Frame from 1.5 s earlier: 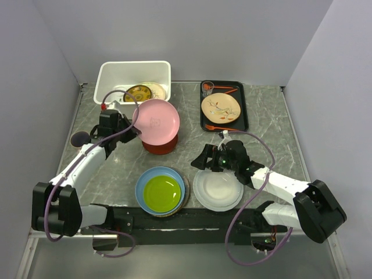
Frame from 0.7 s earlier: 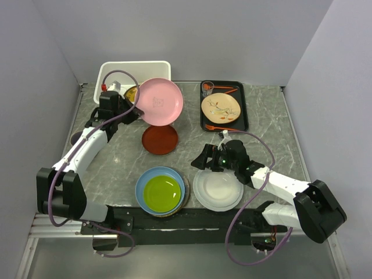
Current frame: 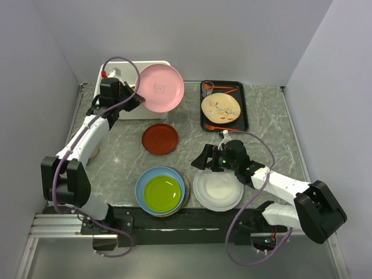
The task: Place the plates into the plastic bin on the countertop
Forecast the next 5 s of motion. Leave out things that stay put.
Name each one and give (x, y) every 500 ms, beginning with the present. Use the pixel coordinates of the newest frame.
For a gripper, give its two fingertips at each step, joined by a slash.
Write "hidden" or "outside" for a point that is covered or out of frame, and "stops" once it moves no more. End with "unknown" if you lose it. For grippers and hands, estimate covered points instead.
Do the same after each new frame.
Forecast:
pink plate: (160, 88) (153, 78) (147, 70) (146, 73) (146, 75) (146, 82) (146, 91) (145, 91) (142, 93) stops
robot's left gripper: (144, 99)/(144, 99) (141, 89)/(141, 89) (133, 82)/(133, 82) (134, 83)/(134, 83) (132, 86)/(132, 86) (132, 92)/(133, 91) (130, 95)/(135, 92) (126, 96)/(138, 86) (123, 87)/(135, 77) (136, 101)/(148, 93) (137, 116)/(150, 108)

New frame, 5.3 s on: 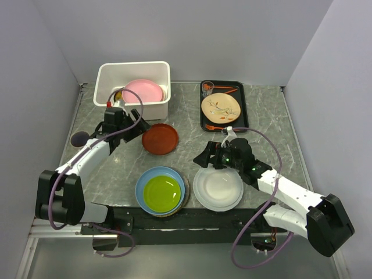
red-brown scalloped plate: (160, 139) (160, 139) (160, 139) (162, 138) (165, 138) (165, 139) (163, 136) (162, 135) (162, 125) (162, 113) (164, 98)
robot's left gripper: (138, 134)/(150, 126) (141, 142)/(151, 136) (143, 148)/(152, 141) (146, 147)/(152, 143) (150, 145)/(150, 145) (149, 147)/(149, 147) (147, 142)/(147, 142) (145, 142)/(145, 142) (144, 134)/(144, 134) (145, 119)/(145, 119) (147, 104)/(147, 104)

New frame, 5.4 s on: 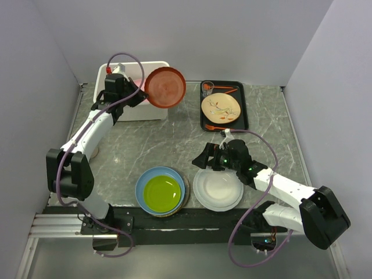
red-brown scalloped plate: (165, 87) (156, 85) (153, 75) (149, 80) (145, 83) (146, 88) (149, 94) stops
robot's left gripper: (148, 95)/(148, 95) (140, 93)/(140, 93) (138, 84)/(138, 84) (135, 90)/(135, 90) (129, 91)/(129, 91) (129, 93)/(130, 92) (126, 97)/(135, 88) (125, 90)/(135, 81) (139, 92)/(151, 85) (145, 113)/(157, 108) (146, 140)/(158, 135)
robot's right gripper: (193, 162)/(206, 163) (193, 162)/(206, 163) (193, 162)/(206, 163) (193, 162)/(206, 163) (193, 162)/(206, 163) (193, 162)/(206, 163) (193, 162)/(206, 163) (193, 162)/(206, 163) (193, 161)/(206, 162) (194, 161)/(207, 162) (187, 169)/(200, 168)

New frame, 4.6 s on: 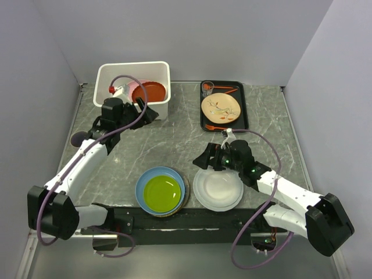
lime green plate: (162, 194) (162, 194) (162, 194) (162, 194) (162, 190) (165, 186) (169, 182) (172, 179) (175, 177) (173, 175) (172, 164)
blue plate: (160, 191) (160, 191) (160, 191) (160, 191) (160, 188) (163, 183) (166, 179) (169, 176) stops
robot's left gripper: (145, 119)/(158, 114) (144, 141)/(155, 137) (143, 155)/(153, 151) (140, 161)/(151, 157) (142, 165)/(153, 161) (147, 170)/(158, 167) (151, 177)/(162, 175) (154, 181)/(163, 179) (160, 175)/(160, 175) (157, 174)/(157, 174) (156, 164)/(156, 164)
robot's right gripper: (193, 161)/(206, 162) (185, 170)/(198, 169) (178, 176)/(191, 174) (179, 179)/(185, 178) (179, 178)/(180, 178) (184, 174)/(184, 174) (189, 170)/(189, 170) (191, 170)/(191, 170) (193, 171)/(193, 171) (192, 171)/(193, 171) (188, 170)/(195, 170)

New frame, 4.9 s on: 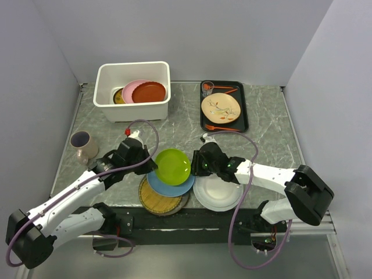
lime green plate: (173, 167) (171, 153) (172, 134) (174, 108) (170, 97) (157, 83) (151, 78) (148, 76) (145, 82) (144, 86) (144, 89)
robot's left gripper: (157, 166)/(157, 166) (155, 153)/(155, 153) (157, 135)/(157, 135) (159, 106)/(159, 106) (156, 100)/(156, 100) (143, 87)/(143, 87) (137, 83)/(137, 83) (134, 82)/(134, 82) (132, 87)/(132, 87) (132, 92)/(132, 92) (132, 93)/(134, 91)

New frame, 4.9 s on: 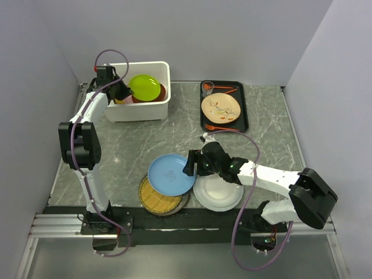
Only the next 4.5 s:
robot's left gripper: (133, 92)/(133, 92) (125, 95)/(135, 85) (127, 79)/(140, 69) (137, 113)/(150, 106) (140, 143)/(153, 137) (142, 159)/(154, 152) (144, 171)/(156, 166) (147, 173)/(157, 168) (153, 174)/(154, 173) (152, 172)/(152, 172)

